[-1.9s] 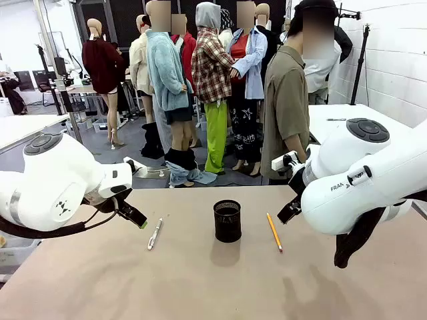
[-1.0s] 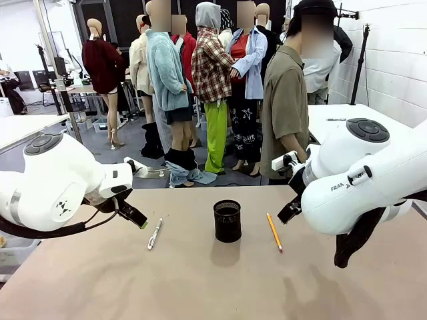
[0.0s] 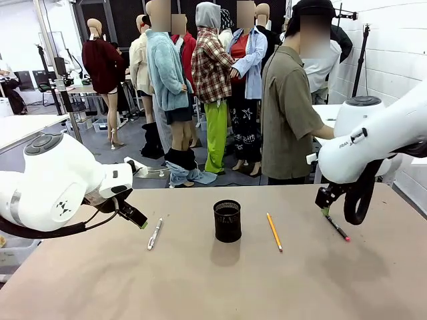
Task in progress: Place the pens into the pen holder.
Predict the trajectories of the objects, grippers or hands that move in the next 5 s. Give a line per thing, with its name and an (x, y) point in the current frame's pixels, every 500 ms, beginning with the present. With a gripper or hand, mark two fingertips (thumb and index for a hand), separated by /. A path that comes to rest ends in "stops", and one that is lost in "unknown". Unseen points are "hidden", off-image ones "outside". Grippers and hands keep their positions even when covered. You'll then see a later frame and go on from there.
black pen with red end: (336, 226) (336, 226) (336, 226) (336, 227) (327, 221) (302, 202) (278, 184) (246, 182) (220, 183) (221, 196) (221, 206)
black pen: (336, 119) (336, 119) (331, 116) (327, 114) (324, 114) hidden hidden hidden hidden (336, 119) (333, 119)
hand on the left: (342, 132)/(348, 136) (338, 124)/(344, 125) (332, 117)/(336, 120) (328, 115)/(332, 119) (328, 115)/(332, 119) (328, 116)/(332, 120) (328, 116)/(332, 120) (331, 116)/(336, 119) (334, 115)/(339, 118) stops
robot's right gripper: (347, 202)/(324, 213) (344, 215)/(322, 225) (343, 222)/(325, 230) (336, 225)/(330, 228) (332, 225)/(330, 226) (305, 199)/(304, 201) (273, 182)/(273, 183) (231, 174)/(232, 175) (217, 182)/(218, 183) (218, 195)/(218, 196) (218, 202)/(218, 203)

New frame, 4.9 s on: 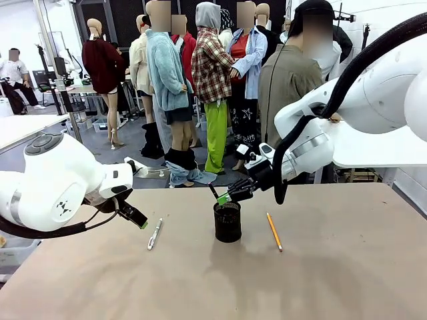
black pen with red end: (220, 203) (225, 218) stops
yellow pencil: hidden hidden hidden hidden hidden hidden hidden (246, 144) (244, 151) (241, 154) (238, 158)
blue pen: hidden hidden hidden hidden hidden hidden hidden (248, 144) (245, 151) (242, 155) (239, 159)
black pen: (333, 119) hidden hidden hidden hidden hidden (262, 134) (248, 143) (246, 151) (244, 154) (241, 158)
hand on the left: (335, 117)/(340, 120) (336, 117)/(340, 121) (327, 115)/(331, 120) (319, 114)/(321, 120) (308, 119)/(311, 124) (286, 123)/(289, 128) (257, 132)/(260, 137) (240, 141)/(243, 147) (239, 148)/(240, 155) (237, 152)/(238, 159) (235, 157)/(235, 163)
hand on the right: outside outside outside (316, 110)/(321, 115) (308, 115)/(313, 121) (288, 121)/(291, 126) (263, 133)/(264, 139) (248, 142)/(248, 149) (246, 149)/(246, 156) (244, 153)/(243, 159) (241, 156)/(241, 163)
robot's right gripper: (218, 201)/(218, 202) (223, 201)/(224, 204) (260, 187)/(259, 192) (298, 184)/(294, 189) (329, 181)/(322, 186) (313, 188)/(305, 193) (283, 202)/(273, 206) (277, 211)/(259, 216) (276, 219)/(258, 224) (280, 220)/(261, 224) (281, 223)/(262, 228)

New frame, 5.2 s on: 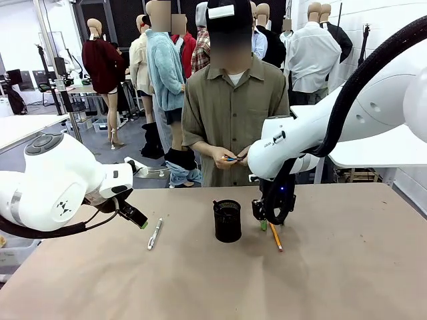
yellow pencil: (274, 232) (276, 229) (278, 226) (280, 223) (281, 215) (281, 207) (294, 199) (325, 190) (297, 172) (255, 152) (233, 163)
yellow pencil: (236, 159) (229, 159) (222, 160) (215, 161) (217, 165) (218, 170) (222, 181) (228, 203) (224, 207) (219, 207) (219, 207)
blue pen: (238, 159) (230, 160) (223, 161) (216, 161) (218, 165) (219, 169) (223, 182) (230, 209) (228, 216) (223, 217) (223, 217)
black pen: (240, 159) (232, 159) (225, 160) (218, 161) (220, 166) (222, 172) (224, 184) (228, 207) (228, 213) stops
hand on the left: (234, 157)/(234, 163) (228, 158)/(228, 164) (222, 159)/(222, 164) (216, 159)/(217, 165) (219, 163)/(219, 169) (222, 167)/(221, 174) (225, 177)/(223, 185) (231, 197)/(226, 206) (210, 202)/(205, 212) (182, 203)/(179, 213) (178, 205)/(175, 214)
hand on the right: (238, 157)/(239, 163) (231, 157)/(232, 164) (224, 157)/(226, 166) (218, 157)/(219, 167) (228, 160)/(230, 169) (239, 163)/(240, 171) (245, 165)/(246, 173) (243, 167)/(245, 174) (252, 181)/(254, 189) (263, 199)/(266, 208) (264, 199)/(267, 208)
robot's right gripper: (281, 224)/(263, 228) (276, 225)/(270, 227) (274, 226)/(272, 226) (273, 219)/(271, 219) (264, 200)/(263, 201) (256, 195)/(256, 196) (304, 191)/(304, 192) (332, 182)/(333, 183) (303, 153)/(303, 154) (253, 145)/(253, 146) (230, 156)/(230, 156)

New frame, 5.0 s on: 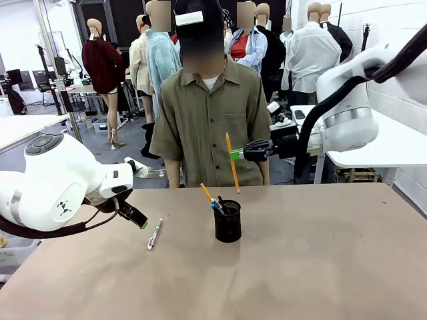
yellow pencil: (233, 163) (224, 178) (224, 188) (224, 196) (223, 205) stops
hand on the left: (178, 205)/(175, 214) (183, 203)/(180, 213) (200, 201)/(197, 211) stops
hand on the right: (264, 199)/(267, 208) (268, 199)/(271, 208) (278, 199)/(281, 208) stops
robot's left gripper: (144, 225)/(124, 212) (144, 225)/(124, 212) (144, 225)/(124, 212) (144, 225)/(124, 212) (144, 225)/(124, 212) (144, 225)/(124, 212) (144, 225)/(124, 212) (144, 225)/(124, 212) (144, 225)/(124, 212) (156, 226)/(136, 217) (167, 237)/(147, 228)
robot's right gripper: (230, 156)/(230, 156) (221, 171)/(220, 172) (220, 181)/(220, 181) (218, 184)/(217, 186) (227, 182)/(225, 189) (281, 169)/(275, 176) (324, 179)/(312, 186) (361, 197)/(346, 203) (363, 185)/(347, 190) stops

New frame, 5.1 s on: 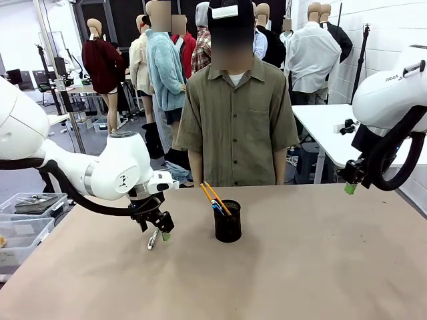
silver and white pen: (155, 233) (155, 233) (154, 234) (154, 233) (152, 221) (172, 193) (193, 166) (213, 153) (230, 153) (242, 167) (243, 177)
robot's left gripper: (166, 238)/(146, 230) (162, 238)/(148, 232) (157, 235)/(152, 233) (156, 238)/(154, 237) (150, 223)/(148, 222) (164, 195)/(163, 193) (186, 166)/(185, 164) (229, 155)/(229, 153) (231, 154)/(230, 153) (245, 172)/(245, 170) (244, 180)/(244, 178)

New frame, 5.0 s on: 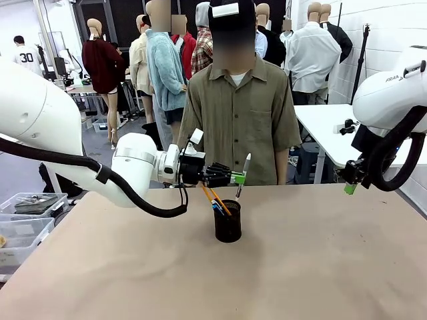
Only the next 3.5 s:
silver and white pen: (243, 177) (240, 179) (239, 181) (237, 186) (236, 195) (232, 214) stops
robot's left gripper: (244, 180)/(244, 178) (240, 182)/(240, 180) (240, 184)/(240, 182) (238, 190)/(238, 188) (238, 194)/(238, 192) (236, 194)/(236, 185) (226, 174)/(226, 163) (185, 165)/(182, 155)

